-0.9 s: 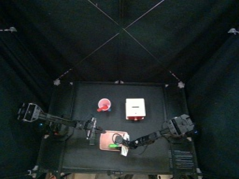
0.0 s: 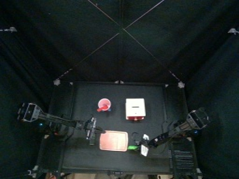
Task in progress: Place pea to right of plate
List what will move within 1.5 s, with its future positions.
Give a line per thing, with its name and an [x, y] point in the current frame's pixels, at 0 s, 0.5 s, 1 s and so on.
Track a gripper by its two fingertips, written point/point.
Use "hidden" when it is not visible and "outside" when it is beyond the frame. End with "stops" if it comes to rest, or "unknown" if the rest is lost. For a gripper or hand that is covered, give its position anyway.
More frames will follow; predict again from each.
green toy pea pod: [133, 148] [138, 146] stops
robot's right gripper: [134, 151]/[135, 145] [139, 149]/[140, 144] [139, 149]/[140, 142] [139, 149]/[140, 142]

